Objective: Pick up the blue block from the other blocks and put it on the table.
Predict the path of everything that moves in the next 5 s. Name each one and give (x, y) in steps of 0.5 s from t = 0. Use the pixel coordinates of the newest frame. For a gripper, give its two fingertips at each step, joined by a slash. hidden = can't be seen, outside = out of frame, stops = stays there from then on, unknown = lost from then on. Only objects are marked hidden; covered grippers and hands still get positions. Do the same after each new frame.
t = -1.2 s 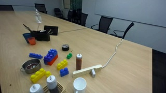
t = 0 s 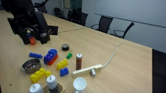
gripper: (44, 44)/(29, 45) (45, 41)/(29, 41) (48, 39)/(32, 39) (52, 38)/(40, 38) (55, 44)/(45, 44) (54, 46)/(44, 46) (55, 52)/(46, 51) (56, 53)/(47, 52) (57, 51)/(51, 51) (57, 51)/(51, 51) (57, 48)/(51, 48)

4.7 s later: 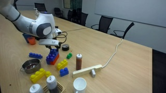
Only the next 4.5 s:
wide blue block: (54, 52) (51, 51) (47, 49) (42, 48) (30, 47) (20, 48) (12, 55) (12, 60) (15, 60) (18, 59)
gripper: (57, 51)/(51, 51) (57, 47)/(51, 47) (56, 43)/(50, 43) (45, 46)/(38, 46) (29, 44)/(19, 44) (28, 44)/(18, 45) (17, 53)/(6, 54) (16, 57)/(7, 58) (22, 56)/(14, 57) (25, 52)/(12, 54)

